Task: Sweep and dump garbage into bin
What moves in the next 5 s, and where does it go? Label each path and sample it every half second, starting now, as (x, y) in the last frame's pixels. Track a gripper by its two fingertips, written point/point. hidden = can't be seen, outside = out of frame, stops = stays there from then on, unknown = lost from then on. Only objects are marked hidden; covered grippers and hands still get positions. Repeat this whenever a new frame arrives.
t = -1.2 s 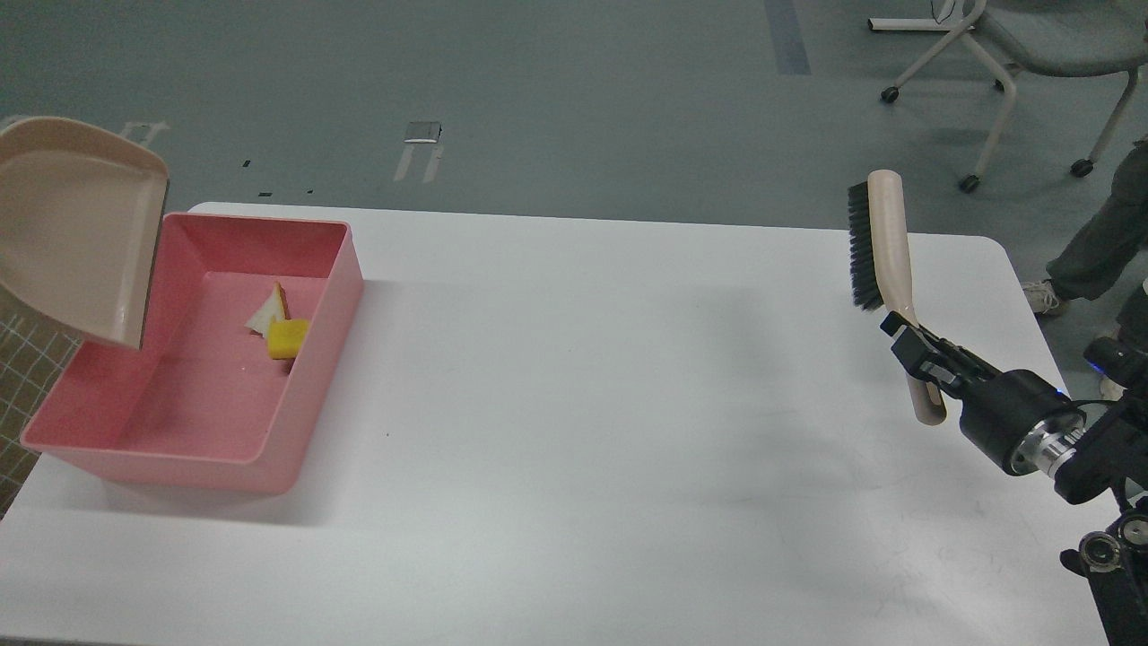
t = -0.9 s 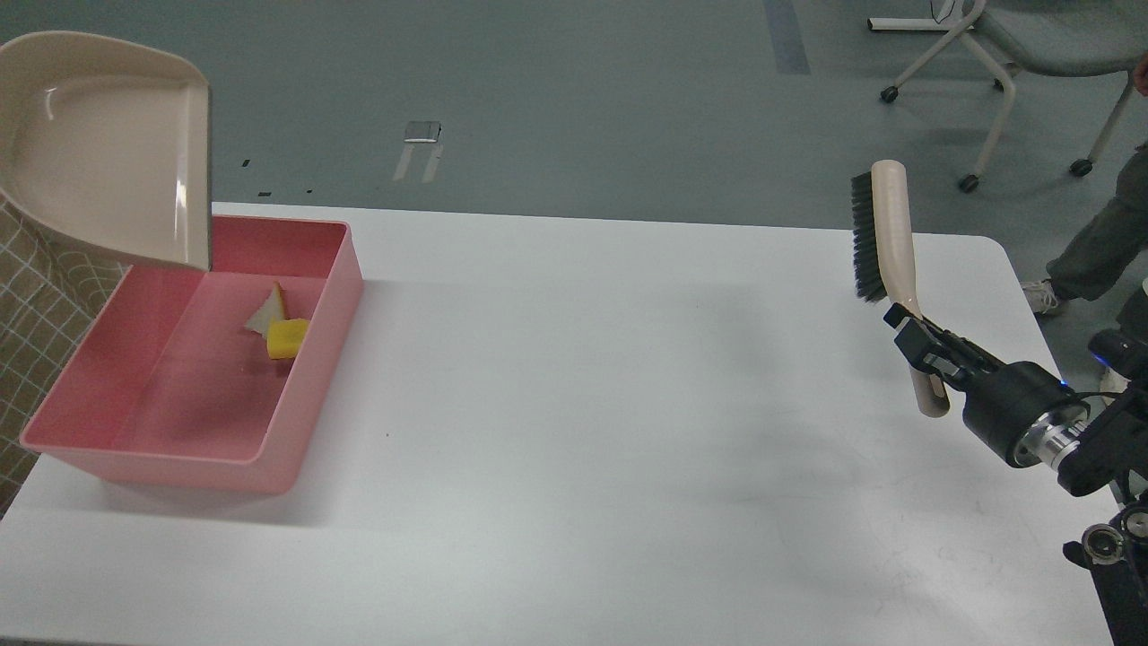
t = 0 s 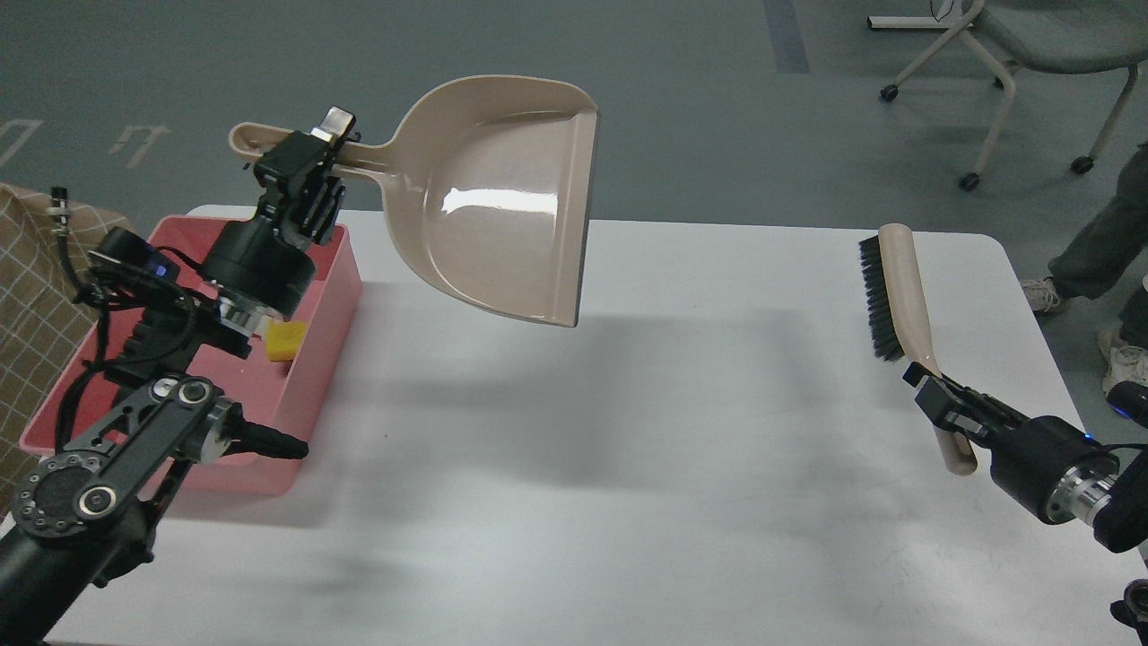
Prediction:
beige dustpan: (466, 192) (615, 303) (630, 355) (612, 367) (616, 376) (615, 383) (595, 380) stops
beige hand brush with black bristles: (913, 339) (905, 357) (884, 380) (862, 407) stops
robot's left gripper: (345, 113)/(348, 122) (555, 239)/(552, 247) (556, 278)/(551, 287) (554, 287)/(543, 305) (565, 307)/(534, 335) (538, 286)/(505, 312) (511, 289)/(477, 311) (532, 311)/(497, 331) (520, 348)/(486, 367) (485, 360)/(453, 378) (447, 338)/(424, 356)
robot's right gripper: (912, 368)/(915, 369) (903, 395)/(906, 396) (891, 401)/(893, 402) (864, 438)/(871, 439) (854, 434)/(873, 439) (845, 414)/(896, 428) (847, 413)/(899, 428) (851, 399)/(902, 413) (856, 393)/(907, 408) (859, 388)/(911, 404) (897, 345)/(951, 363)

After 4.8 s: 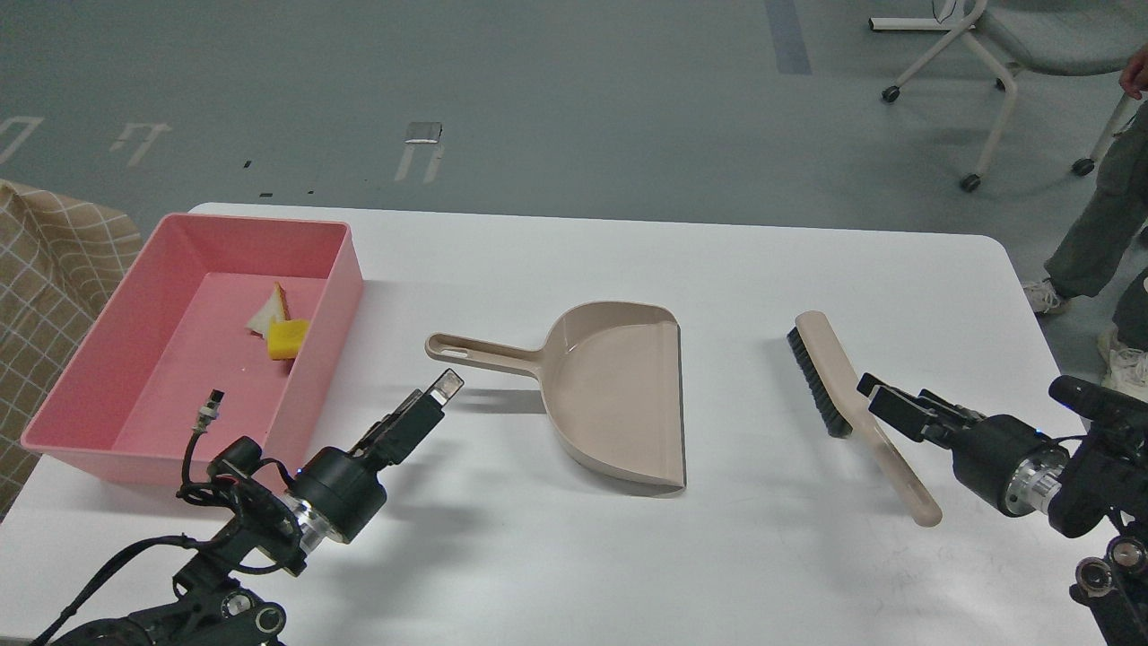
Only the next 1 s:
robot's left gripper: (461, 377)/(432, 394) (407, 242)/(392, 264) outside/(437, 45)
robot's right gripper: (860, 381)/(913, 397) (968, 216)/(1017, 241) (1001, 26)/(969, 88)

